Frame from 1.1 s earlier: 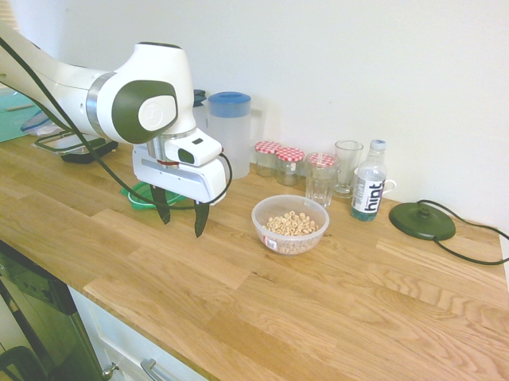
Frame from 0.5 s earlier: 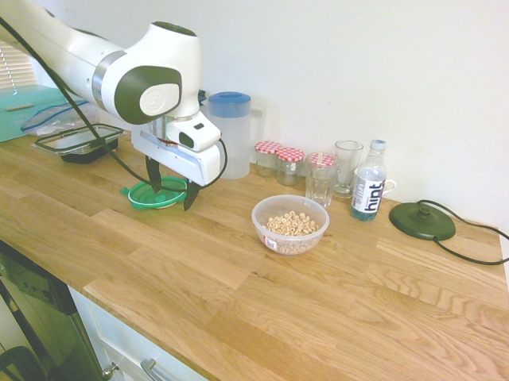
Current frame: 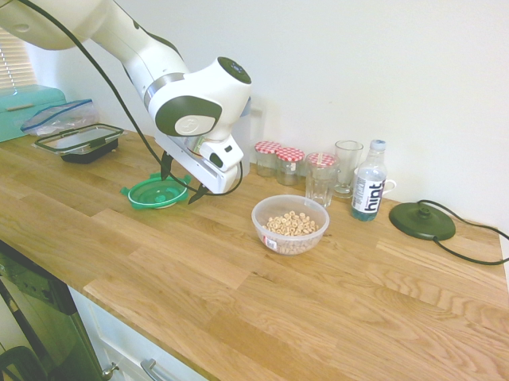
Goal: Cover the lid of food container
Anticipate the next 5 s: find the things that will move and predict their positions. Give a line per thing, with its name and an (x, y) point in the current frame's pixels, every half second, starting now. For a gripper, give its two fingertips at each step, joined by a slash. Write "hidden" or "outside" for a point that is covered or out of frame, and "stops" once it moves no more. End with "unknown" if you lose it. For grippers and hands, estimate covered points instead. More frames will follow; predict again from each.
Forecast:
green plastic lid: (157, 194) (157, 194) (157, 194) (156, 193) (155, 192) (155, 192) (154, 192) (152, 193) (151, 162) (186, 142) (242, 136)
gripper: (192, 201)/(169, 179) (191, 206)/(170, 182) (181, 209)/(163, 185) (177, 203)/(162, 178) (177, 202)/(163, 177) (178, 205)/(167, 185) (176, 200)/(172, 195) (174, 200)/(173, 199) (170, 166)/(169, 165) (192, 115)/(191, 115) (253, 107)/(251, 108)

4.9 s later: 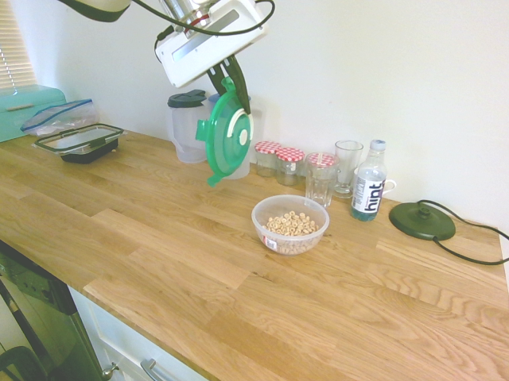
green plastic lid: (227, 135) (280, 139) (304, 153) (301, 177) (296, 190) (292, 195) (291, 193) (291, 197) (291, 201) (288, 207) (287, 211)
gripper: (240, 110)/(239, 111) (287, 94)/(286, 95) (308, 118)/(307, 120) (292, 142)/(292, 144) (284, 159)/(284, 160) (283, 168)/(283, 170) (281, 164)/(281, 165) (280, 168)/(280, 170) (282, 171)/(282, 172) (278, 171)/(276, 184) (270, 160)/(260, 184)

